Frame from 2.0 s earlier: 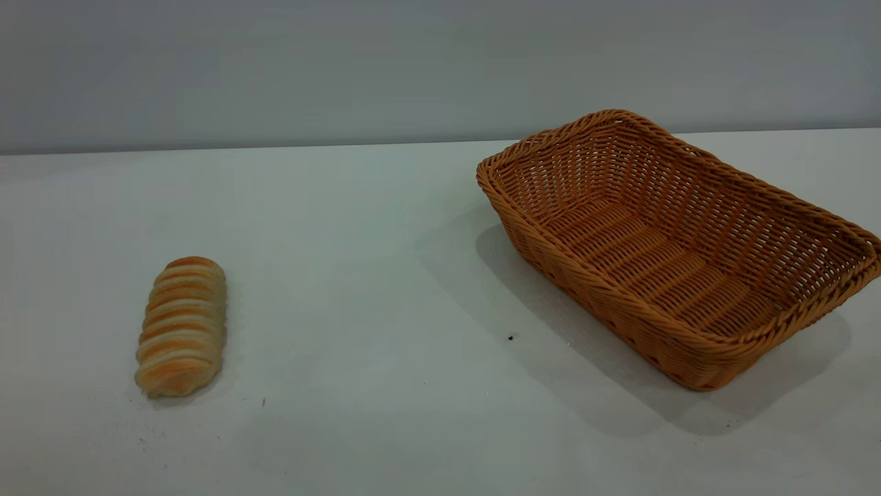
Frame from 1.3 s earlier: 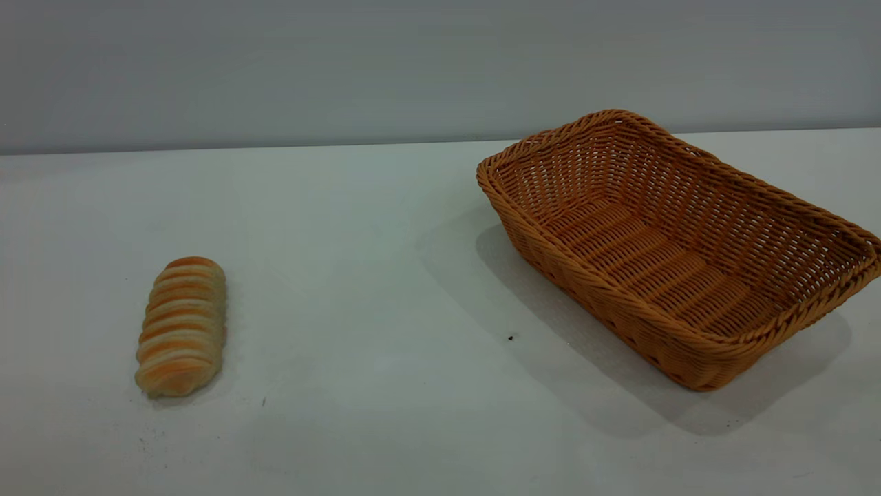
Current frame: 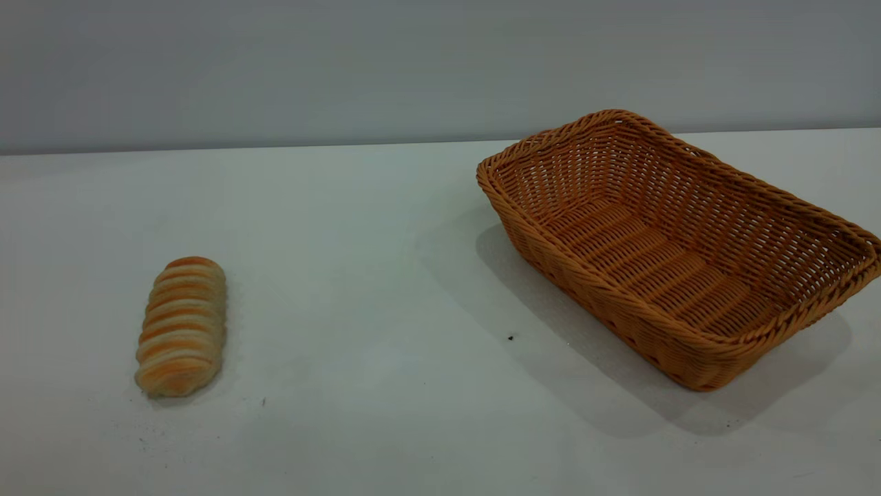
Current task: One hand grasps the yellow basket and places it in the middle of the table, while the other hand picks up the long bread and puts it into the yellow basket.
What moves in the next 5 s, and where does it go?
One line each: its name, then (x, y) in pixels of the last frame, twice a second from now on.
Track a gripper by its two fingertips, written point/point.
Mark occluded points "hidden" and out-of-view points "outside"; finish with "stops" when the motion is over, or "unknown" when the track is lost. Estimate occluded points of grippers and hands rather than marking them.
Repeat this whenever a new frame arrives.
yellow-brown wicker basket: (677, 249) (677, 249) (677, 249) (677, 249) (677, 249) (677, 249) (674, 250) (628, 266) (555, 290) (486, 312) (476, 311)
robot's right gripper: outside outside outside (853, 224)/outside (837, 179)/outside (807, 259)/outside (790, 298)/(852, 329) (798, 303)/(809, 308) (712, 261)/(722, 262) (633, 269)/(642, 270) (607, 266)/(663, 269)

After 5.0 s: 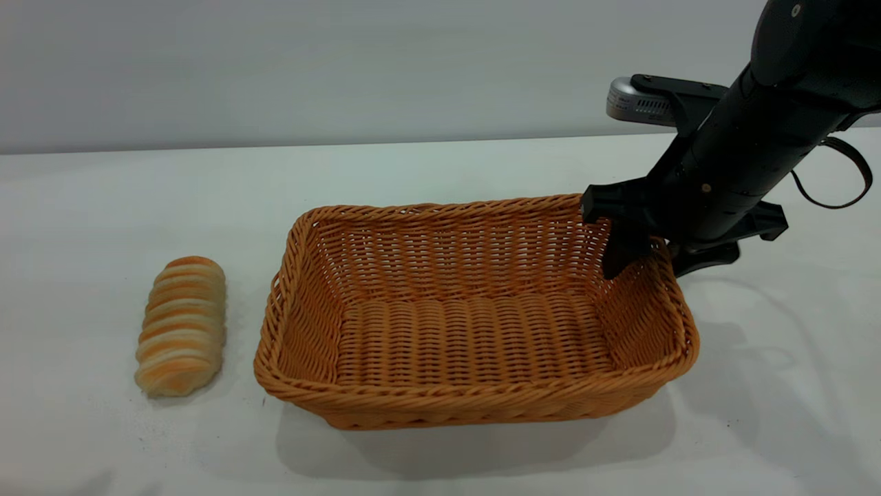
long ridged bread: (182, 327) (182, 327) (182, 327) (182, 327) (183, 326) (179, 301) (201, 208) (336, 191) (396, 239) (401, 291) (401, 291)
robot's left gripper: outside (5, 211)/(60, 200) (48, 287)/(101, 279) (115, 288)/(161, 281) (151, 335)/(191, 329) (168, 327)/(173, 327) (161, 185)/(167, 185) (331, 182)/(337, 183) (371, 226)/(388, 233) (354, 199)/(414, 227) (232, 57)/(285, 73)
robot's right gripper: (611, 266)/(660, 269) (603, 210)/(662, 207) (612, 82)/(669, 80) (614, 78)/(671, 74) (614, 78)/(671, 72) (614, 80)/(670, 73) (615, 79)/(671, 72) (615, 79)/(671, 71) (627, 1)/outside outside outside

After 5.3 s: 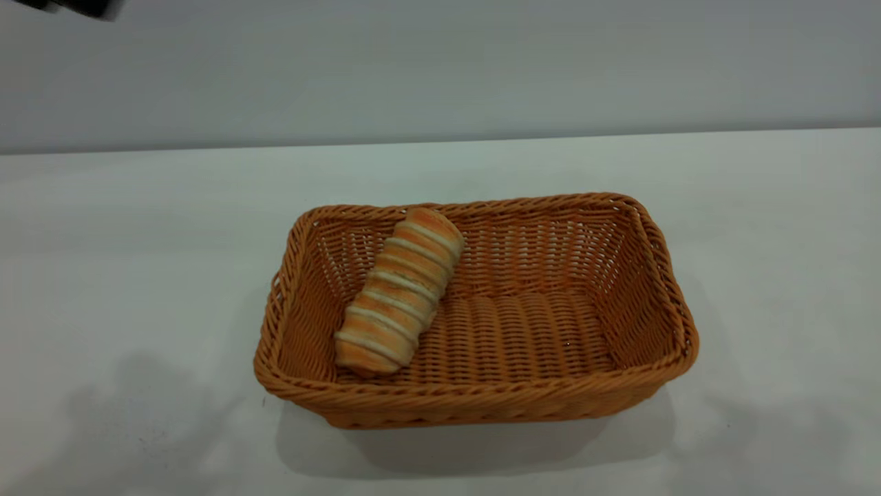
robot's left gripper: outside/(114, 1) outside outside outside outside outside outside outside outside outside outside

